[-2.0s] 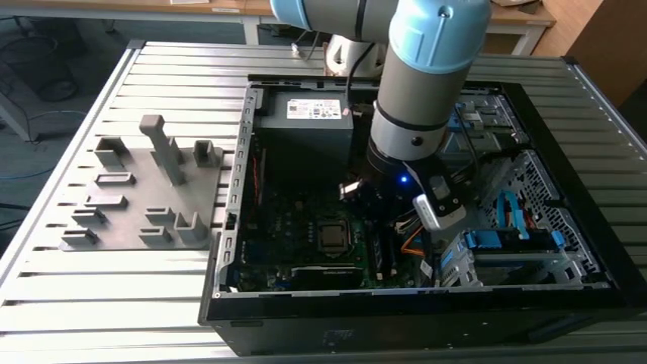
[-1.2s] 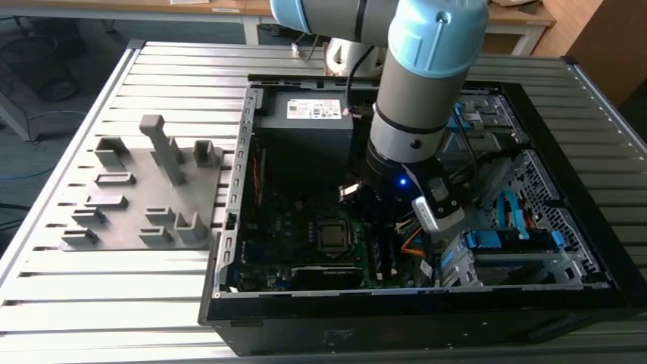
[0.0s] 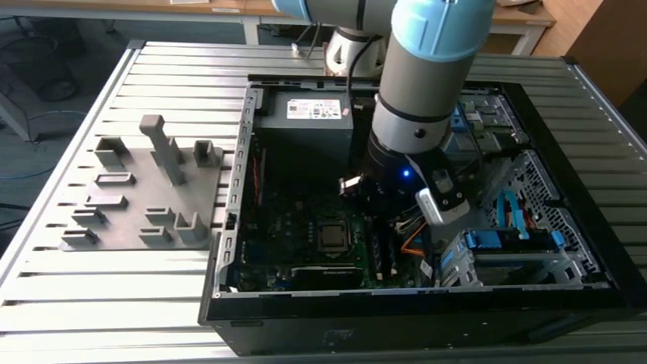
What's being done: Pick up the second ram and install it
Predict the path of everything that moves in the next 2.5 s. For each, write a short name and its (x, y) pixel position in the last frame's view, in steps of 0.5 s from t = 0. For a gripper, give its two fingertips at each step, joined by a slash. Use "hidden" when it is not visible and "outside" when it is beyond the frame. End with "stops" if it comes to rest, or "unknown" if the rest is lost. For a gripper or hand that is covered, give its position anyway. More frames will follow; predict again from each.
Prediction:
gripper: (381, 228)/(373, 228) (383, 220)/(375, 220) (379, 213)/(379, 213) (378, 206)/(378, 206) stops

